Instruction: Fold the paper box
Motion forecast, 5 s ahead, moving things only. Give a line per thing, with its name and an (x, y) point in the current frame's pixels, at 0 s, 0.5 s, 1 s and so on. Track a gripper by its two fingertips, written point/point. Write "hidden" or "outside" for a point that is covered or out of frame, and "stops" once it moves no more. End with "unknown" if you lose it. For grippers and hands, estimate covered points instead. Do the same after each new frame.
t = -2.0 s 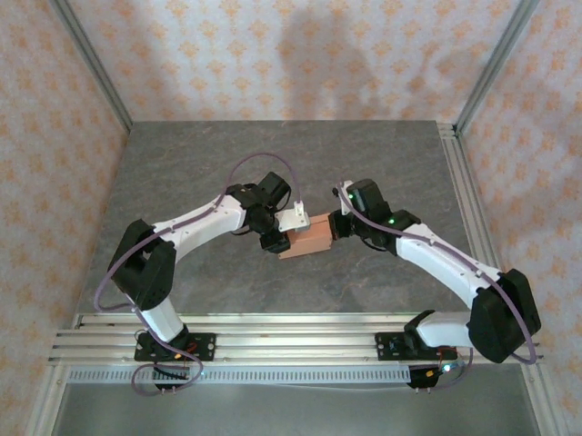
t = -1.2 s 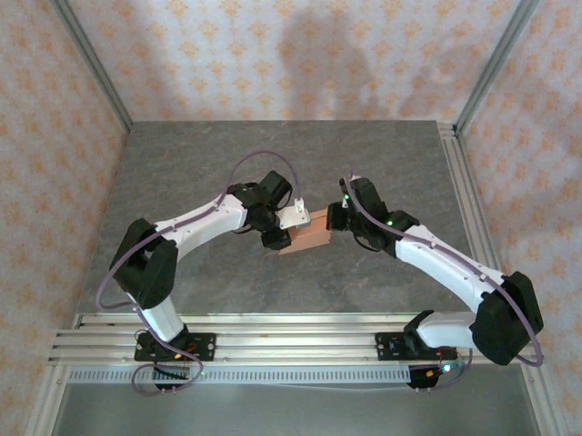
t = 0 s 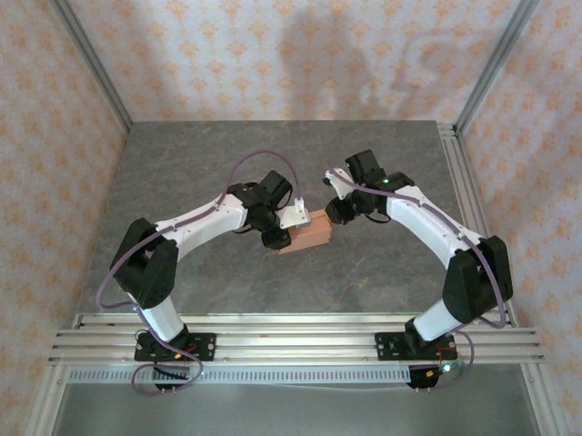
robot's left gripper: (282, 232)/(286, 242) (282, 232)/(286, 242) (283, 232)/(286, 242) (284, 230)/(288, 241) (285, 230)/(288, 241) (284, 229)/(288, 241) (279, 220)/(291, 248) (263, 201)/(283, 222) (265, 213)/(277, 222) (266, 213)/(274, 219) (270, 217)/(270, 218)

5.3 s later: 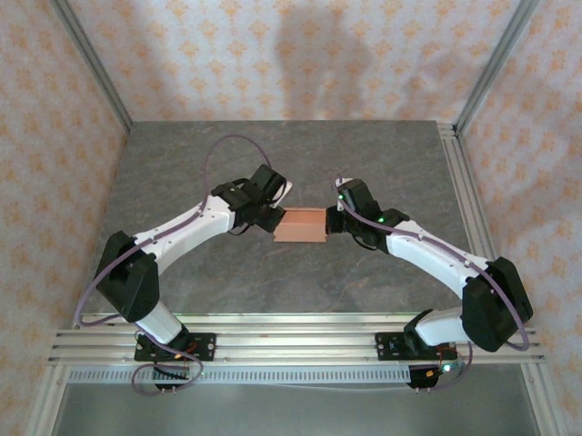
robot's left gripper: (271, 214)/(271, 215) (275, 211)/(276, 211) (281, 211)/(282, 211) (282, 214)/(282, 214) (283, 215)/(283, 215) (283, 216)/(283, 216) (281, 214)/(281, 214) (277, 212)/(289, 214) (263, 199)/(289, 201) (270, 205)/(282, 206) (271, 205)/(283, 206)

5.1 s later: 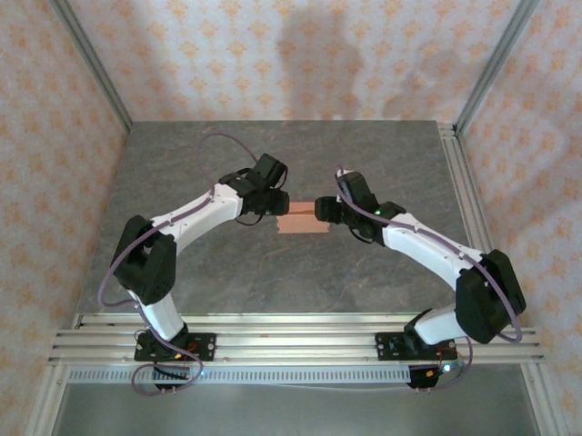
robot's left gripper: (271, 205)/(283, 206) (272, 206)/(283, 206) (277, 205)/(282, 205) (277, 208)/(282, 207) (278, 208)/(283, 207) (278, 207)/(282, 206) (277, 207)/(283, 206) (264, 211)/(286, 207) (229, 211)/(259, 203) (212, 224)/(241, 213) (214, 225)/(243, 214)
robot's right gripper: (321, 206)/(340, 206) (322, 203)/(337, 206) (330, 204)/(331, 204) (328, 203)/(333, 205) (314, 205)/(331, 209) (327, 203)/(331, 204) (329, 203)/(329, 203) (320, 200)/(339, 203) (306, 207)/(322, 191) (285, 222)/(289, 200) (291, 220)/(293, 208)

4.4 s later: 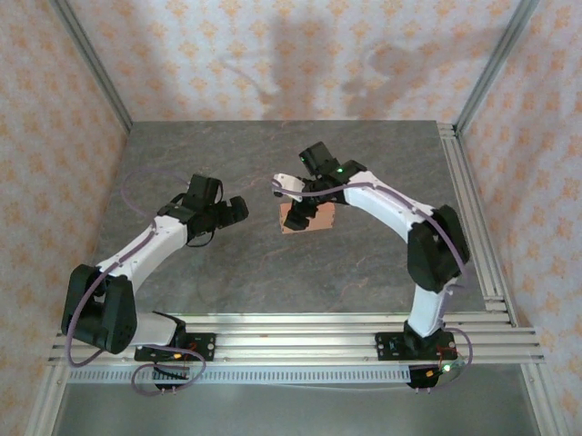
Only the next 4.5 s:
salmon paper box: (306, 216) (309, 215) (309, 214) (296, 211) (289, 209) stops
robot's left gripper: (212, 221)/(241, 210) (214, 225)/(243, 214) (214, 225)/(243, 214) (211, 225)/(239, 213) (208, 230)/(235, 216) (208, 226)/(235, 213) (190, 201)/(221, 197) (175, 210)/(207, 208) (180, 205)/(211, 204) (179, 205)/(210, 204)
robot's right gripper: (286, 222)/(291, 198) (290, 221)/(292, 206) (296, 213)/(298, 201) (275, 207)/(276, 195) (273, 218)/(273, 194) (275, 231)/(279, 200) (325, 186)/(353, 168) (390, 198)/(422, 201) (392, 201)/(422, 207) (392, 200)/(422, 207)

